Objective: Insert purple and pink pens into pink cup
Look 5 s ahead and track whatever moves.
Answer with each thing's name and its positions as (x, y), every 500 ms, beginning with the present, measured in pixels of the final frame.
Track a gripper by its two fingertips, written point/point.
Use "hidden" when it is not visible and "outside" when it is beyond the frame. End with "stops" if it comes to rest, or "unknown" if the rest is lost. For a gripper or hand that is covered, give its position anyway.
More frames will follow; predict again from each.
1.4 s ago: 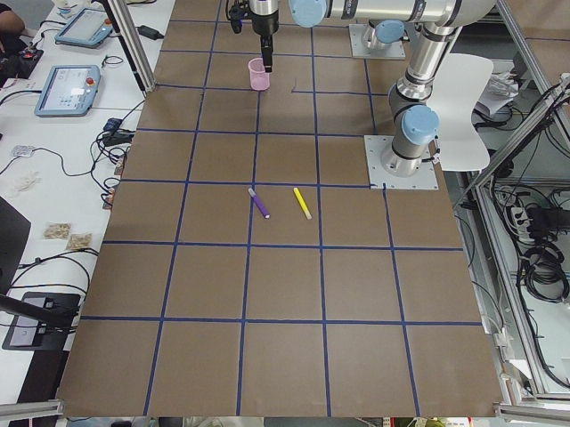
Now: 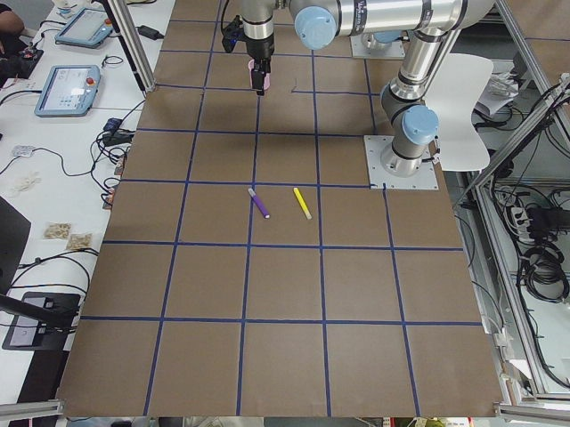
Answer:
pink pen: hidden hidden hidden (273, 4) (273, 4) (273, 4) (273, 4) (273, 4) (269, 4) (259, 4) (249, 5)
robot's left gripper: (261, 94)/(267, 74) (261, 132)/(272, 110) (262, 173)/(280, 151) (254, 195)/(279, 181) (256, 209)/(281, 200) (252, 216)/(277, 209) (250, 218)/(273, 213) (256, 217)/(266, 214) (260, 215)/(262, 215) (257, 214)/(259, 213) (255, 189)/(257, 188)
robot's right gripper: outside outside (242, 1)/outside (264, 2)/outside (278, 12)/(267, 4) (278, 14)/(267, 7) (276, 14)/(266, 9) (273, 14)/(268, 11) (270, 11)/(267, 9) (259, 4)/(256, 2) (240, 5)/(237, 2)

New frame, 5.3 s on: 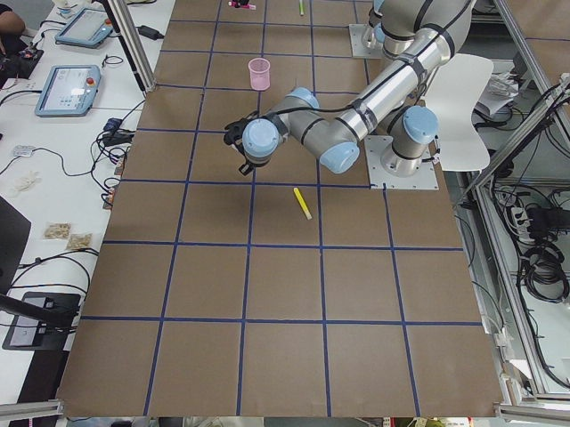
purple pen: hidden hidden (245, 102) (252, 90) (254, 85) (256, 80) (257, 77) hidden hidden hidden hidden
pink pen: (242, 5) (242, 16) (242, 23) hidden hidden hidden (256, 69) (256, 71) (256, 73) (256, 74) hidden
robot's left gripper: (256, 164)/(257, 162) (256, 128)/(257, 126) (260, 99)/(260, 97) (267, 80)/(266, 78) (270, 69)/(268, 67) (270, 66)/(268, 64) (270, 66)/(268, 64) (272, 56)/(271, 54) (274, 37)/(272, 35) (265, 37)/(263, 36) (267, 44)/(265, 43)
robot's right gripper: (236, 11)/(234, 8) (238, 22)/(236, 19) (241, 30)/(239, 27) (246, 39)/(244, 36) (243, 49)/(241, 46) (246, 57)/(244, 53) (246, 58)/(244, 52) (235, 49)/(231, 38) (218, 30)/(217, 20) (223, 13)/(225, 3) (238, 3)/outside

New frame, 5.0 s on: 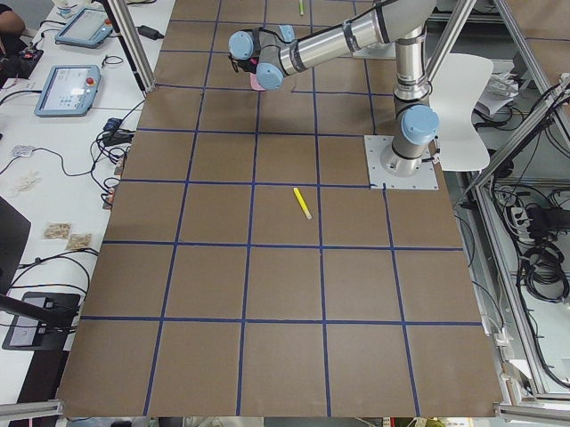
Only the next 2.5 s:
robot's left gripper: (267, 44)/(265, 43) (272, 48)/(259, 42) (269, 46)/(249, 34) (259, 54)/(244, 35) (263, 76)/(260, 56) (266, 78)/(266, 60)
robot's right gripper: (238, 2)/outside outside outside outside outside outside

